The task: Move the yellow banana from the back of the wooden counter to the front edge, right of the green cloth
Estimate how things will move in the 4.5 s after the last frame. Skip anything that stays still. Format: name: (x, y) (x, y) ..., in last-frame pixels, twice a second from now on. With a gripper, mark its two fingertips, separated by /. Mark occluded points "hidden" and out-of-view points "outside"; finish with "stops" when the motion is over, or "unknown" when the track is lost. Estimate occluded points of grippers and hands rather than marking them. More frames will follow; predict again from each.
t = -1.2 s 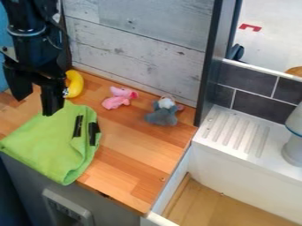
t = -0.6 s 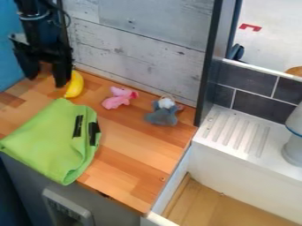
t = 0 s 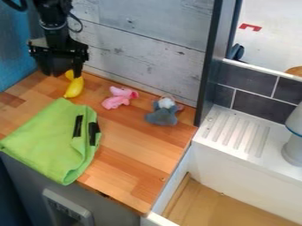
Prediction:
yellow banana: (75, 84) (75, 84) (68, 84) (61, 85) (62, 68) (65, 57) (88, 133) (99, 143) (110, 154) (120, 165)
black robot gripper: (47, 75)/(77, 77) (65, 75)/(94, 79) (56, 80)/(84, 83) (47, 88)/(74, 91) (50, 74)/(74, 79) (57, 65)/(77, 70) (78, 140)/(98, 148) (85, 134)/(108, 144) (92, 128)/(118, 141) (99, 122)/(128, 137)

